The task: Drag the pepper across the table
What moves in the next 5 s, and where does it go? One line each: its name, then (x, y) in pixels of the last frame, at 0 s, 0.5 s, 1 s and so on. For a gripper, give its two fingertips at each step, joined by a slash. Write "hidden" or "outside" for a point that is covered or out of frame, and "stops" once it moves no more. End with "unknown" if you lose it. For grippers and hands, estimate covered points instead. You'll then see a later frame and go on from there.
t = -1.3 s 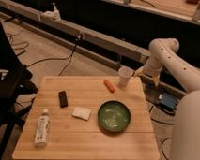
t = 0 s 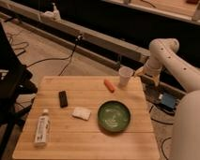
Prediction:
robot's right gripper: (138, 78)/(158, 85) (138, 78)/(158, 85) (138, 78)/(158, 85) (128, 68)/(149, 72) (109, 67)/(129, 68) (95, 79)/(114, 75) (93, 84)/(112, 81) (96, 82)/(114, 80) (95, 81)/(113, 80) (96, 83)/(113, 84) (100, 84)/(116, 86)

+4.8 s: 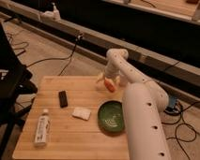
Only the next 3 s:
orange-red pepper: (109, 86) (107, 86) (104, 86) (102, 86) (94, 87) (87, 88) (79, 88)
robot's right gripper: (99, 84)/(115, 85) (101, 87)/(115, 88) (106, 88)/(110, 88) (103, 86)/(104, 86) (94, 86)/(95, 86) (87, 88)/(88, 88) (79, 89)/(80, 89)

